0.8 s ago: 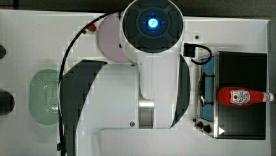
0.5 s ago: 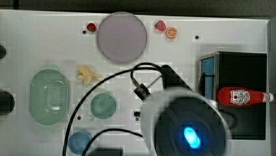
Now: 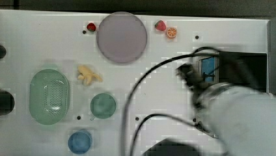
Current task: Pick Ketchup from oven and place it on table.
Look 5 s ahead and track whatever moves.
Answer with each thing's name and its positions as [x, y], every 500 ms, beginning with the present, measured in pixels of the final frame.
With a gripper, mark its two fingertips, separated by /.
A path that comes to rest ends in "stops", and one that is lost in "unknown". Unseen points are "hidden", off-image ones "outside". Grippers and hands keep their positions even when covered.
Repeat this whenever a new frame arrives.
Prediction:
red ketchup bottle: hidden [244, 97] [244, 97] hidden [246, 88] [189, 66] [132, 44] [137, 56] [148, 71] [159, 86] hidden
gripper: [208, 102]/[191, 73] [250, 105]/[244, 79] [260, 105]/[260, 81] [234, 105]/[233, 85] [239, 98]/[238, 81] [208, 66]/[202, 48] [125, 69]/[113, 58] [151, 97]/[143, 87] [156, 89]/[147, 76] [157, 94]/[146, 79] [155, 72]/[139, 48]

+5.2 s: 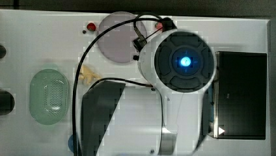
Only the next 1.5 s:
gripper: [164, 77]/[146, 51] [170, 88]/[153, 62] [166, 90]/[149, 65] [163, 90]/[146, 65]

